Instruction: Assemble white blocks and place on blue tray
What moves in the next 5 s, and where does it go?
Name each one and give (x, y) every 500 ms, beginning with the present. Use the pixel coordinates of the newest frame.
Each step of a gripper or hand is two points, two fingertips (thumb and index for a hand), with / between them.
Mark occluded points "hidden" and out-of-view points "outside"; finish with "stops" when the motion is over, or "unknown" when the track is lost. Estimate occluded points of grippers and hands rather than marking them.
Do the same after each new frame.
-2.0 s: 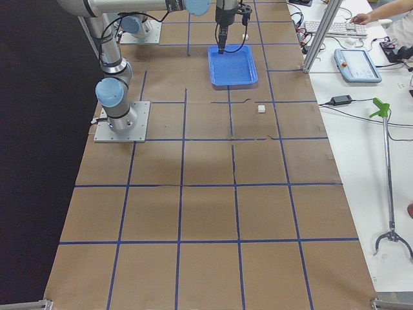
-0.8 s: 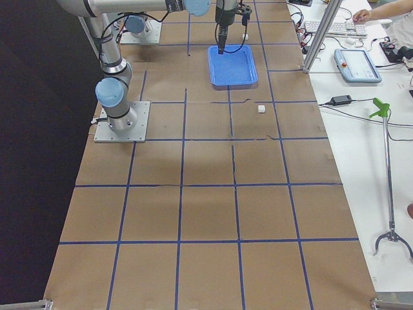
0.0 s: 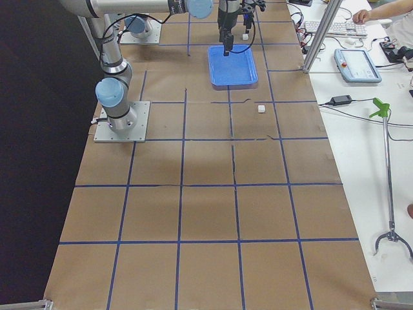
small white block: (245, 37) hidden hidden hidden hidden (233, 54) (232, 57) (231, 59) (230, 62) hidden hidden
right gripper: (226, 56)/(222, 45) (237, 61)/(223, 51) (252, 68)/(234, 62) (270, 75)/(249, 75) (271, 89)/(251, 89) (270, 104)/(253, 104) (269, 106)/(255, 106) (267, 108)/(256, 108) (265, 109)/(258, 109) (263, 97)/(256, 97) (261, 83)/(254, 83)
left gripper: outside outside outside (242, 36)/(248, 36) (236, 44)/(243, 44) (230, 52)/(237, 52) (228, 49)/(237, 49) (226, 45)/(238, 44) (223, 41)/(239, 40) outside outside
human hand: (355, 18)/(354, 21) (355, 18)/(354, 21) (355, 18)/(354, 21) (355, 18)/(354, 21) (355, 18)/(353, 21) (355, 18)/(353, 21) (355, 18)/(353, 21) (355, 18)/(353, 21) (355, 18)/(353, 21) (364, 19)/(362, 23) (375, 20)/(373, 24)

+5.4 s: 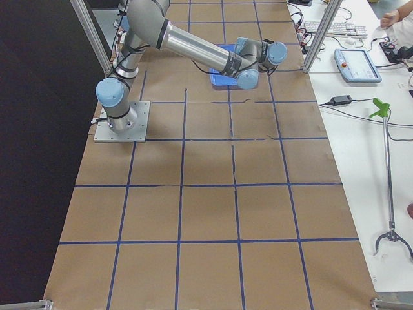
right gripper: (259, 72)/(253, 72) (247, 66)/(241, 66) (240, 64)/(234, 64) (236, 63)/(230, 63) stops
human hand: (383, 21)/(381, 25) outside outside outside outside (390, 36)/(393, 41) outside outside outside outside outside

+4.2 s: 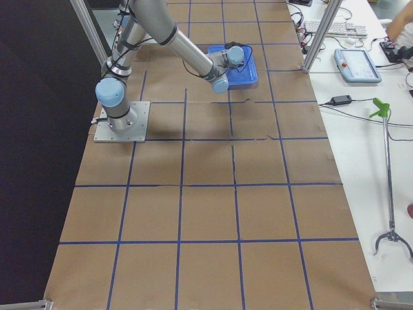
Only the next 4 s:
right gripper: (233, 63)/(226, 63) (233, 63)/(226, 63) (235, 62)/(226, 62) (242, 62)/(226, 61) (247, 63)/(231, 57) (253, 63)/(236, 54) (241, 59)/(233, 48) (229, 55)/(227, 44) (221, 52)/(221, 43)

